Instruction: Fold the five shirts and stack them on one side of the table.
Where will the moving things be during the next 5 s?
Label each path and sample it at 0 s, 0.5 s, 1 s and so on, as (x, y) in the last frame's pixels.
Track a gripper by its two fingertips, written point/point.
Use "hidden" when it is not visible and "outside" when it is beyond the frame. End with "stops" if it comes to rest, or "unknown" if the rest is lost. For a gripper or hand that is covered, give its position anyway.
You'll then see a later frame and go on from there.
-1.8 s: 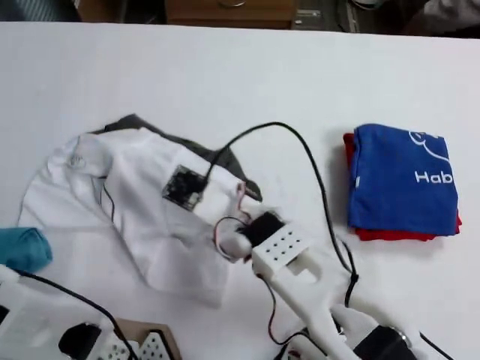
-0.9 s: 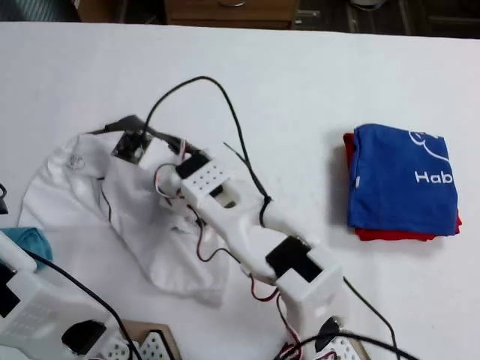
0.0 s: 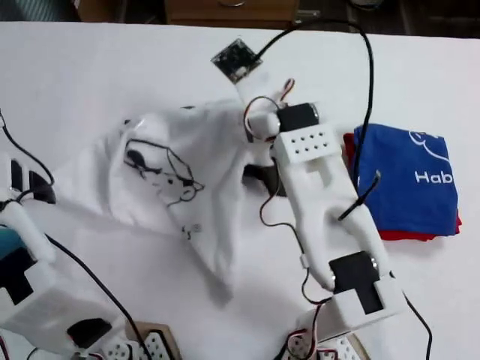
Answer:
white shirt with cartoon print: (174, 179) (174, 182) (174, 182) (171, 180) (161, 176) (97, 176) (11, 207) (8, 211) stops
left gripper: (55, 202)/(49, 200) (53, 201)/(48, 199) (97, 187)/(93, 175) (132, 180)/(135, 168) (125, 169)/(121, 172) (35, 173)/(30, 171) outside outside outside (45, 159)/(37, 156) (112, 161)/(109, 150)
right gripper: (251, 143)/(257, 139) (186, 163)/(197, 148) (223, 153)/(229, 146) (267, 149)/(274, 143) (272, 149)/(279, 143) (270, 153)/(277, 146) (264, 152)/(272, 145) (249, 158)/(258, 149) (206, 169)/(217, 153) (192, 179)/(201, 166) (181, 154)/(187, 147)

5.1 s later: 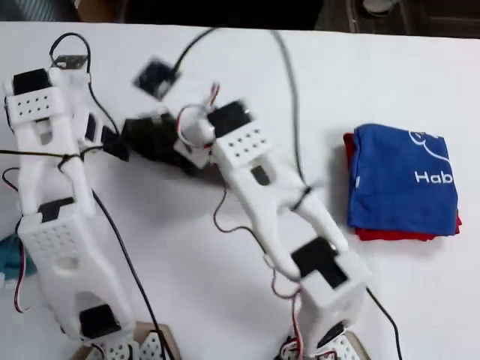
dark olive shirt: (214, 147) (221, 145) (228, 143) (235, 141) (236, 139) (237, 139) (243, 134) (248, 129) (255, 123) (257, 127) (244, 137)
left gripper: (128, 161)/(127, 148) (133, 158)/(132, 148) (138, 155)/(137, 147) (143, 152)/(141, 146) (143, 152)/(140, 146) (143, 153)/(141, 146) (145, 154)/(147, 146) (147, 156)/(152, 146) (155, 155)/(171, 147) (203, 160)/(214, 151) (202, 161)/(209, 156)
right gripper: (179, 147)/(184, 141) (179, 143)/(187, 135) (179, 140)/(190, 128) (179, 137)/(193, 121) (185, 150)/(196, 137) (210, 138)/(217, 131) (243, 103)/(250, 97) (275, 68)/(282, 64) (313, 35)/(321, 31) (342, 38)/(356, 30) (341, 58)/(361, 47)

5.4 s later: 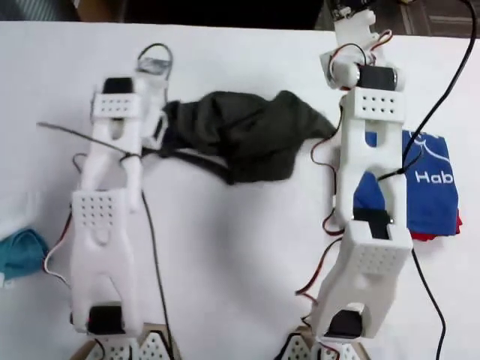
dark olive shirt: (230, 137) (209, 138) (189, 139) (176, 139) (181, 135) (189, 128) (192, 125) (192, 124) (193, 124) (206, 123) (220, 122)
left gripper: (165, 155)/(170, 150) (117, 143)/(118, 139) (69, 131)/(66, 128) (41, 124)/(35, 121) outside outside outside outside outside outside outside
right gripper: (330, 77)/(349, 68) (275, 95)/(293, 84) (221, 112)/(237, 100) (167, 139)/(179, 128) (165, 149)/(172, 142) (189, 133)/(196, 126) (138, 149)/(148, 136) (123, 167)/(133, 155) (131, 168)/(138, 160) (175, 144)/(180, 138) (215, 117)/(222, 111)

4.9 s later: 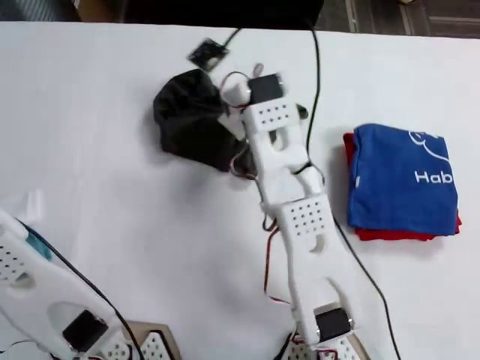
dark olive shirt: (221, 121) (218, 124) (215, 128) (215, 128) (215, 128) (215, 128) (215, 128) (214, 127) (214, 126) (214, 128) (214, 137)
right gripper: (221, 119)/(227, 113) (202, 111)/(208, 106) (197, 116)/(213, 104) (197, 180)/(212, 163) (193, 182)/(208, 167) (189, 185)/(203, 170) (178, 193)/(187, 183) (180, 180)/(187, 173) (181, 170)/(187, 163) (180, 164)/(187, 156) (180, 156)/(188, 146)

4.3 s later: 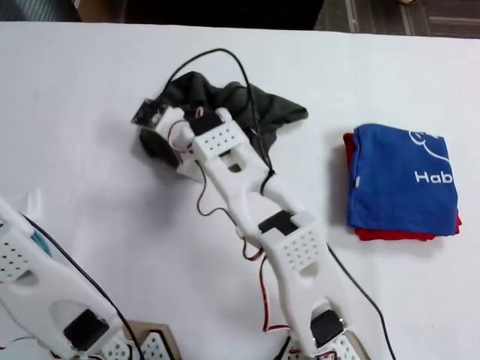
dark olive shirt: (214, 125) (214, 134) (214, 143) (214, 147) stops
right gripper: (180, 166)/(187, 160) (180, 159)/(188, 150) (179, 151)/(189, 140) (178, 153)/(189, 140) (177, 161)/(187, 148) (179, 160)/(190, 148) (183, 153)/(195, 141) (183, 150)/(195, 138) (166, 161)/(178, 148) (175, 162)/(186, 150) (182, 159)/(193, 148)

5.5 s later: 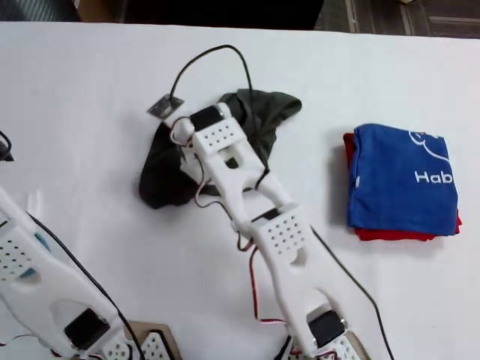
dark olive shirt: (214, 148) (213, 148) (210, 140) (214, 139) (216, 138) (216, 138) (217, 138) (218, 137) (220, 137) (231, 131) (251, 120)
left gripper: (13, 160)/(7, 157) (13, 160)/(7, 157) (16, 160)/(10, 157) (27, 159)/(21, 156) (35, 159)/(29, 156) (35, 159)/(29, 156) (35, 160)/(29, 157) (38, 162)/(32, 159) (40, 164)/(34, 161) (77, 158)/(73, 152) (149, 144)/(149, 132)
right gripper: (181, 165)/(191, 154) (176, 166)/(184, 157) (171, 128)/(178, 121) (172, 142)/(183, 131) (166, 152)/(180, 135) (154, 150)/(170, 131) (156, 140)/(171, 123) (165, 123)/(177, 110) (174, 106)/(183, 98) (221, 83)/(228, 78) (302, 58)/(310, 52)

